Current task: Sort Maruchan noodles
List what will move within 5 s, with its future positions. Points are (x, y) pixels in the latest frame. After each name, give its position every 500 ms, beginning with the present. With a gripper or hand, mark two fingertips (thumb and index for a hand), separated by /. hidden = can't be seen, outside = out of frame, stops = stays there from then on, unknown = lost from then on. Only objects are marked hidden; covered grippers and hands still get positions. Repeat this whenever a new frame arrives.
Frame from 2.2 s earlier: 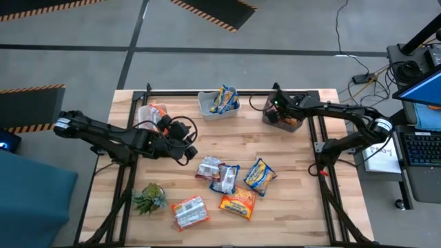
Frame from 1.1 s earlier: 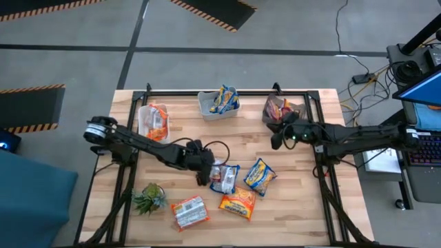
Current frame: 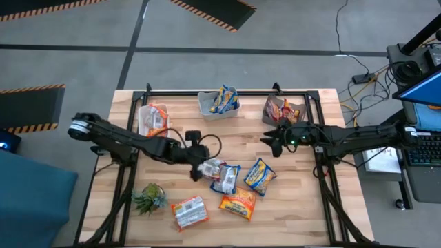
dark red noodle packet: (211, 169) (211, 168) (209, 155) (208, 155) (208, 155) (209, 156) (209, 157) (209, 155) (210, 152) (213, 149) (226, 137)
human hand: outside outside outside outside outside outside outside (62, 59)/(68, 62) (67, 105)/(73, 108) (70, 154)/(78, 156) outside
robot's left gripper: (209, 154)/(209, 154) (202, 170)/(202, 170) (205, 155)/(205, 155) (201, 157)/(201, 157) (201, 158)/(202, 165) (202, 159)/(204, 169) (204, 162)/(204, 163) (205, 155)/(205, 155) (207, 154)/(207, 154) (208, 153)/(209, 153) (207, 148)/(209, 154)
robot's right gripper: (260, 139)/(263, 134) (241, 147)/(244, 141) (226, 161)/(228, 155) (214, 164)/(214, 154) (207, 166)/(207, 157) (208, 160)/(208, 160) (207, 160)/(207, 160) (217, 159)/(216, 147) (221, 164)/(221, 152) (212, 159)/(212, 153) (218, 154)/(218, 154)

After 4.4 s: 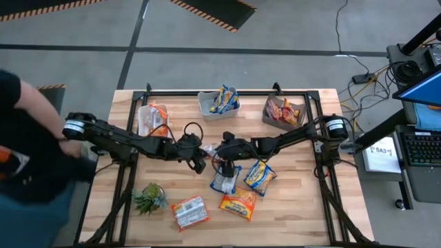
dark red noodle packet: (211, 152) (223, 139) (238, 127) (258, 113) (274, 102) (273, 104) stops
robot's left gripper: (208, 153)/(208, 153) (208, 150)/(209, 154) (202, 133)/(206, 141) (202, 130)/(206, 137) (202, 130)/(206, 137) (202, 130)/(206, 137) (202, 129)/(206, 136) (202, 129)/(206, 136) (202, 129)/(206, 136) (215, 148)/(217, 156) (234, 165)/(234, 175)
robot's right gripper: (211, 161)/(212, 152) (215, 156)/(215, 155) (247, 121)/(248, 121) (273, 109)/(273, 108) (283, 102)/(286, 101) (274, 98)/(276, 97) (269, 108)/(269, 108) (265, 107)/(265, 107) (264, 112)/(264, 112) (263, 120)/(263, 120) (259, 147)/(259, 147)

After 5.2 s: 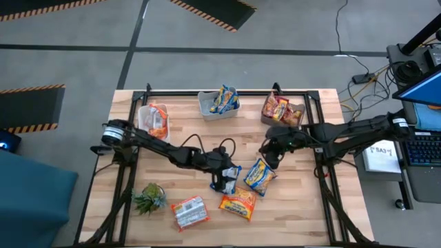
blue and white noodle packet: (226, 179) (225, 167) (225, 154) (224, 142) (219, 129) (214, 115) (210, 105) stops
robot's left gripper: (235, 167)/(236, 179) (230, 174)/(231, 184) (230, 176)/(230, 177) (227, 139)/(227, 140) (210, 91)/(210, 91) (213, 95)/(216, 99) (206, 97)/(209, 101) (209, 103)/(211, 104) (217, 110)/(218, 112) (216, 138)/(217, 140) (218, 139)/(218, 142)
robot's right gripper: (259, 151)/(259, 151) (256, 150)/(256, 150) (253, 148)/(253, 148) (257, 137)/(257, 137) (258, 135)/(258, 135) (257, 136)/(257, 136) (257, 136)/(257, 136) (257, 137)/(257, 137) (257, 160)/(258, 159) (264, 175)/(268, 166) (255, 177)/(257, 170)

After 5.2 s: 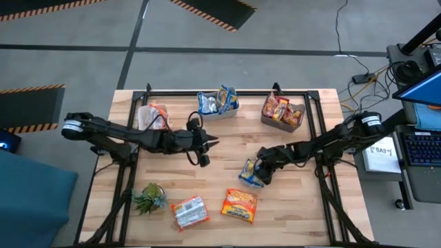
blue and yellow noodle packet: (254, 173) (241, 156) (222, 119) (211, 99) stops
robot's left gripper: (218, 139)/(218, 141) (207, 125)/(208, 127) (203, 119)/(204, 122) (200, 118)/(201, 121) (200, 120)/(201, 122) (201, 121)/(202, 124) (201, 122)/(202, 124) (201, 137)/(201, 140) (215, 155)/(216, 158) (218, 155)/(219, 157) (219, 154)/(219, 157)
robot's right gripper: (253, 174)/(254, 171) (245, 158)/(245, 157) (226, 108)/(227, 108) (211, 96)/(211, 95) (217, 94)/(222, 90) (211, 85)/(213, 84) (212, 94)/(212, 94) (234, 113)/(234, 113) (252, 171)/(252, 171) (255, 204)/(255, 204) (240, 194)/(240, 194)

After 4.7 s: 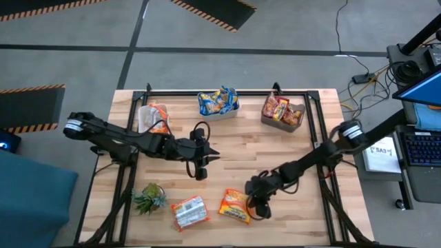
orange and yellow noodle packet: (237, 206) (237, 194) (237, 183) (237, 175) (238, 174) (237, 173) (235, 172) (215, 147) (182, 123) (154, 115) (152, 116)
robot's left gripper: (219, 155)/(219, 157) (219, 153)/(219, 156) (216, 154)/(218, 159) (215, 153)/(217, 160) (225, 160)/(229, 167) (225, 163)/(231, 170) (230, 166)/(232, 169) (226, 155)/(226, 155) (175, 112)/(175, 112) (148, 113)/(148, 113) (161, 122)/(161, 122)
robot's right gripper: (248, 208)/(248, 208) (234, 172)/(234, 172) (241, 166)/(241, 166) (245, 172)/(245, 172) (243, 171)/(243, 171) (239, 171)/(239, 171) (238, 170)/(238, 170) (240, 160)/(240, 160) (246, 144)/(246, 144) (244, 144)/(244, 144) (243, 147)/(243, 147)

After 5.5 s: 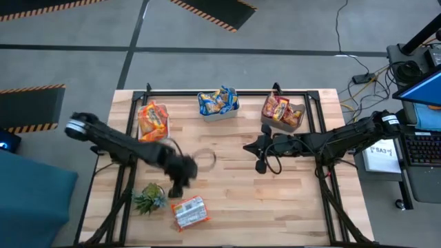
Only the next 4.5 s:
orange and white noodle packet: (190, 213) (192, 213) (200, 191) (208, 177) (209, 177) (208, 177) (201, 169) (183, 150) (166, 131) (156, 120)
robot's left gripper: (190, 184)/(190, 184) (195, 208)/(195, 208) (203, 181)/(203, 181) (213, 180)/(212, 185) (214, 176)/(212, 186) (210, 178)/(210, 185) (206, 174)/(206, 174) (169, 118)/(169, 118) (154, 109)/(156, 112) (155, 119)/(157, 124)

